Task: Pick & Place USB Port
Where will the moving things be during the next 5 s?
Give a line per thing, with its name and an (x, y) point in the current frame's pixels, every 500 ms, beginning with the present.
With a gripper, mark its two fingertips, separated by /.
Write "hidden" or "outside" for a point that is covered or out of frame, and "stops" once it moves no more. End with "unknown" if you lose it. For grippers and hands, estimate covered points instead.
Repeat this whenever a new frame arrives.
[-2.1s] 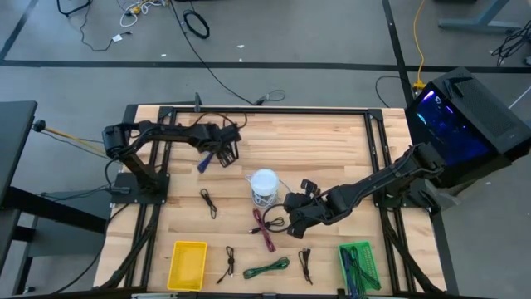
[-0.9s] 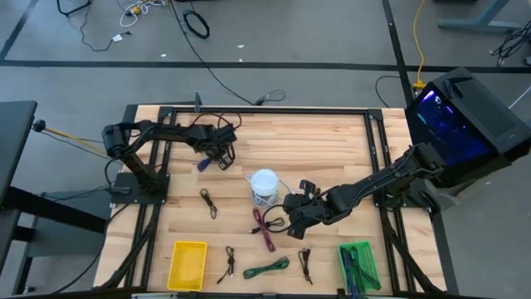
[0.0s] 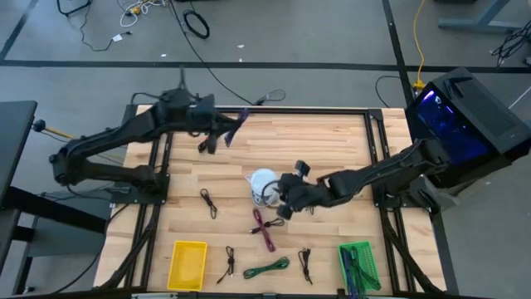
blue coiled cable: (236, 127) (235, 144) (240, 157) (251, 163) (266, 169) (290, 187) (315, 212) (334, 228) (349, 259) (356, 273) (358, 270)
robot's left gripper: (239, 123)/(239, 124) (237, 143)/(237, 144) (246, 156)/(246, 157) (255, 163)/(254, 165) (260, 160)/(258, 168) (255, 160)/(252, 172) (247, 160)/(246, 172) (245, 165)/(244, 176) stops
robot's right gripper: (273, 188)/(275, 182) (258, 167)/(261, 160) (250, 170)/(253, 157) (250, 166)/(254, 152) (252, 162)/(252, 161) (276, 177)/(276, 176) (310, 214)/(311, 214) (331, 238)/(332, 237) (362, 270)/(363, 270) (371, 292)/(372, 291) (366, 280)/(369, 279)

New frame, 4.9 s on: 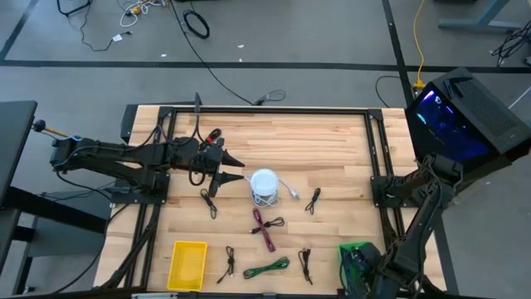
black cable with red strap: (210, 140) (210, 140) (210, 140) (210, 140) (210, 140) (211, 140) (211, 139) (198, 158) (182, 192) (179, 233) (183, 259)
robot's left gripper: (245, 166)/(244, 177) (245, 166)/(244, 177) (215, 134)/(222, 142) (203, 129)/(210, 135) (203, 135)/(211, 141) (207, 141)/(214, 147) (212, 141)/(213, 142) (193, 161)/(194, 162) (176, 196)/(178, 198) (173, 240)/(175, 242) (180, 270)/(181, 272)
robot's right gripper: (371, 281)/(372, 281) (353, 276)/(358, 272) (321, 230)/(323, 226) (296, 211)/(298, 206) (292, 208)/(294, 203) (292, 207)/(294, 202) (291, 208)/(292, 203) (287, 205)/(288, 200) (285, 203)/(287, 198) stops

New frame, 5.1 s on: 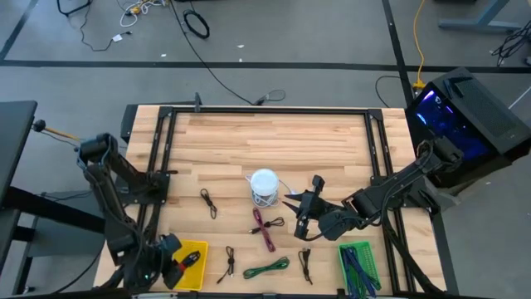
robot's left gripper: (181, 272)/(182, 274) (184, 268)/(186, 269) (181, 266)/(184, 269) (182, 264)/(186, 269) (185, 249)/(190, 254) (180, 211)/(187, 214) (201, 207)/(199, 215) (204, 198)/(201, 205) (210, 196)/(206, 203) (210, 200)/(209, 202) (196, 203)/(196, 204)

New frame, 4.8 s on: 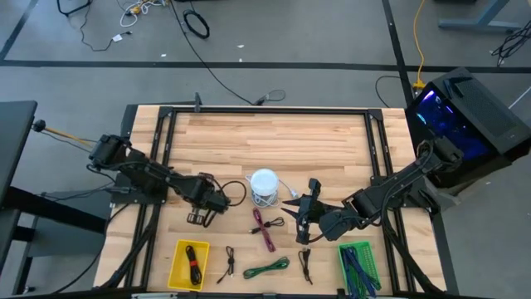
thin black USB cable: hidden hidden (187, 253) (187, 260) (190, 266) stops
robot's left gripper: (205, 200)/(205, 201) (191, 218)/(192, 219) (182, 247)/(183, 247) (190, 269)/(191, 269) (185, 269)/(188, 271) (198, 260)/(202, 264) (233, 231)/(234, 238) (240, 215)/(241, 223) (243, 211)/(244, 218) (244, 209)/(245, 216) (248, 208)/(249, 215)
robot's right gripper: (281, 208)/(282, 203) (282, 208)/(284, 202) (283, 208)/(284, 203) (283, 211)/(285, 206) (284, 216)/(285, 210) (284, 215)/(285, 210) (286, 228)/(287, 223) (310, 210)/(313, 206) (309, 215)/(315, 206) (306, 214)/(310, 207) (301, 210)/(301, 210)

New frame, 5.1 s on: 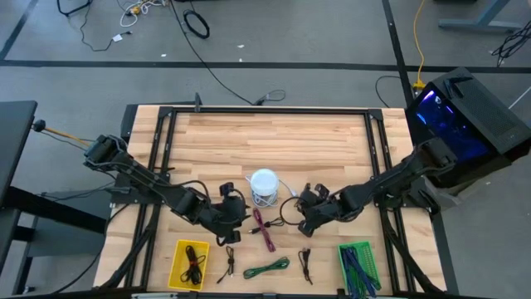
thin black USB cable: (305, 196) (294, 180) (294, 203) (288, 212) (287, 210) stops
robot's left gripper: (250, 207)/(251, 215) (264, 203)/(265, 212) (277, 207)/(277, 216) (284, 201)/(282, 209) (285, 196)/(284, 203) (288, 200)/(286, 206) (287, 199)/(286, 205) (286, 204)/(286, 204) (287, 202)/(286, 203) (284, 203)/(283, 206) (284, 189)/(285, 197)
robot's right gripper: (299, 210)/(299, 210) (291, 198)/(291, 198) (292, 222)/(292, 222) (287, 232)/(287, 232) (286, 229)/(286, 229) (282, 227)/(282, 227) stops

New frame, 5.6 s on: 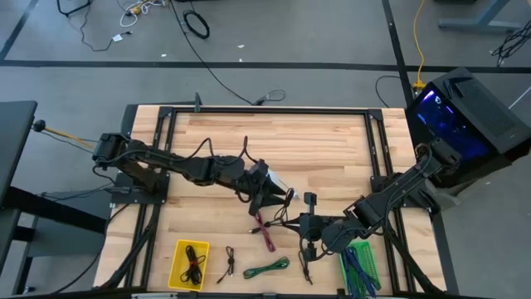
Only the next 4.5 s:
thin black USB cable: (285, 206) (284, 206) (283, 208) (282, 210) (256, 223) (223, 238) (190, 254) (187, 263) stops
robot's left gripper: (286, 194)/(285, 202) (286, 192)/(286, 200) (290, 199)/(290, 202) (290, 202)/(289, 202) (270, 197)/(270, 197) (215, 223)/(215, 224) (193, 250)/(193, 250) (188, 260)/(189, 260) (190, 254)/(193, 257) (214, 225)/(217, 230)
robot's right gripper: (282, 225)/(282, 225) (281, 226)/(281, 226) (281, 226)/(281, 226) (281, 226)/(281, 226) (288, 229)/(289, 222) (294, 213)/(295, 208) (294, 212)/(295, 208) (293, 213)/(294, 209) (293, 213)/(294, 209) (290, 224)/(291, 220)

